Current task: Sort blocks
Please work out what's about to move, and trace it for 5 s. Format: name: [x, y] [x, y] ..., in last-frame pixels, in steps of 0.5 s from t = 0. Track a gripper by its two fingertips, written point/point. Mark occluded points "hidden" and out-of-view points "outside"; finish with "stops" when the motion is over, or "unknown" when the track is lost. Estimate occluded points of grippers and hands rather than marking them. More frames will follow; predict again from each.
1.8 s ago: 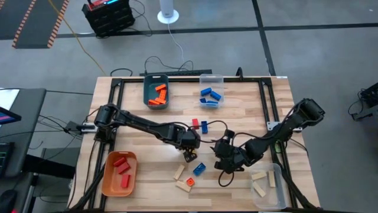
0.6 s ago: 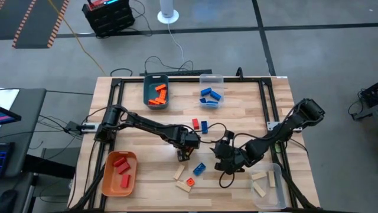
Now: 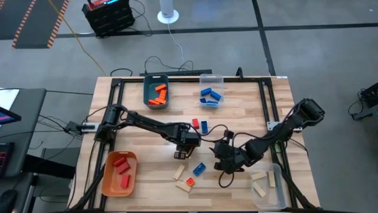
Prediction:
red block: hidden hidden [177, 135] [154, 147] [131, 158] hidden hidden [126, 172] stops
robot's left gripper: [186, 141]/[185, 146] [184, 136]/[183, 141] [176, 124]/[176, 130] [158, 133]/[159, 139] [124, 161]/[126, 167] [113, 161]/[116, 165] [110, 163]/[115, 169] [136, 152]/[139, 160] [169, 152]/[169, 160] [177, 141]/[178, 149] [173, 136]/[173, 145]
robot's right gripper: [209, 147]/[211, 142] [208, 144]/[210, 139] [209, 143]/[211, 138] [208, 140]/[210, 135] [208, 140]/[209, 136] [206, 140]/[208, 135] [206, 140]/[208, 135] [206, 139]/[207, 134] [206, 146]/[207, 141] [204, 141]/[206, 135] [201, 129]/[207, 121]

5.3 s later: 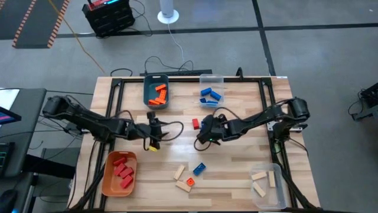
blue block: [204, 127] hidden hidden [202, 127] [204, 125] [207, 122] [209, 119] [211, 117] hidden hidden hidden
robot's left gripper: [168, 125]/[169, 133] [165, 121]/[166, 129] [164, 122]/[165, 130] [163, 122]/[164, 130] [161, 123]/[163, 131] [161, 123]/[162, 131] [160, 123]/[161, 131] [160, 123]/[161, 131] [159, 125]/[160, 133] stops
robot's right gripper: [200, 128]/[208, 121] [199, 129]/[207, 122] [200, 131]/[208, 125] [200, 132]/[207, 127] [205, 131]/[207, 128] [207, 129]/[209, 126] [210, 129]/[213, 125] [215, 120]/[216, 116] [211, 109]/[212, 105] [213, 97]/[214, 93] [213, 96]/[214, 92]

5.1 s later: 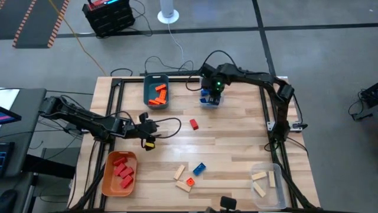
robot's left gripper: [160, 127]/[161, 135] [160, 128]/[161, 136] [160, 128]/[161, 136] [159, 128]/[161, 136] [159, 128]/[161, 136] [159, 128]/[161, 136] [159, 128]/[161, 136] [161, 126]/[161, 134] [162, 126]/[163, 134] [162, 133]/[162, 141] [164, 138]/[163, 147]
robot's right gripper: [213, 96]/[214, 92] [214, 96]/[215, 92] [214, 96]/[215, 92] [214, 95]/[215, 92] [215, 95]/[215, 92] [215, 96]/[216, 92] [215, 97]/[216, 91] [206, 93]/[207, 84] [185, 125]/[187, 117] [190, 126]/[196, 121] [190, 126]/[197, 121]

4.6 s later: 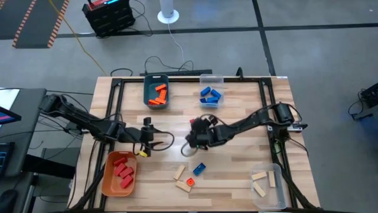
red block: [194, 124] [194, 124] [194, 124] [194, 124] [193, 124] [190, 125] [190, 129] [176, 140] [165, 144] [164, 138] [164, 135]
robot's left gripper: [164, 133]/[164, 142] [164, 140]/[163, 149] [163, 143]/[161, 152] [162, 144]/[160, 153] [162, 144]/[160, 153] [160, 143]/[158, 152] [162, 136]/[161, 144] [167, 138]/[166, 146] [168, 138]/[166, 146] [166, 135]/[166, 142] [166, 135]/[165, 142]
robot's right gripper: [191, 126]/[198, 120] [189, 127]/[195, 122] [186, 130]/[193, 125] [189, 127]/[195, 123] [189, 126]/[196, 122] [189, 127]/[191, 125] [189, 128]/[191, 125] [175, 143]/[175, 140] [164, 147]/[163, 145] [164, 141]/[164, 139] [164, 139]/[163, 136]

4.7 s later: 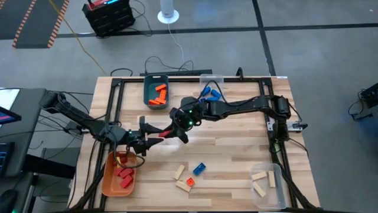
red block: [165, 134] [163, 135] [162, 137] [158, 139] [148, 144] hidden hidden hidden hidden [120, 166] [120, 166]
robot's left gripper: [164, 132]/[164, 140] [169, 134]/[169, 141] [173, 134]/[173, 139] [173, 134]/[173, 137] [158, 140]/[158, 144] [126, 162]/[125, 166] [123, 161]/[124, 166] [128, 164]/[127, 172] [143, 148]/[142, 157] [145, 146]/[144, 154] [142, 143]/[141, 152]
robot's right gripper: [165, 138]/[164, 136] [163, 140]/[163, 138] [162, 139]/[162, 136] [166, 138]/[166, 133] [179, 139]/[180, 132] [180, 147]/[181, 140] [180, 144]/[182, 138] [181, 147]/[182, 140] [182, 163]/[182, 155] [183, 176]/[179, 166] [183, 174]/[178, 165]

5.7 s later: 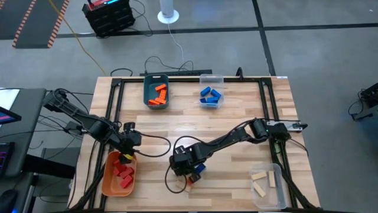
plain wooden block: [179, 172] hidden hidden hidden hidden hidden hidden [269, 199] stops
robot's left gripper: [140, 142]/[139, 151] [139, 142]/[138, 150] [145, 135]/[145, 143] [154, 138]/[152, 146] [155, 141]/[153, 150] [153, 157]/[150, 165] [151, 164]/[147, 173] [148, 166]/[145, 175] [146, 165]/[145, 174] stops
robot's right gripper: [184, 169]/[182, 165] [188, 159]/[187, 156] [219, 150]/[219, 146] [237, 175]/[239, 171] [264, 198]/[267, 195] [268, 209]/[274, 204] [246, 188]/[252, 181] [203, 170]/[204, 161] [204, 172]/[201, 162] [199, 173]/[196, 164] [201, 172]/[198, 165]

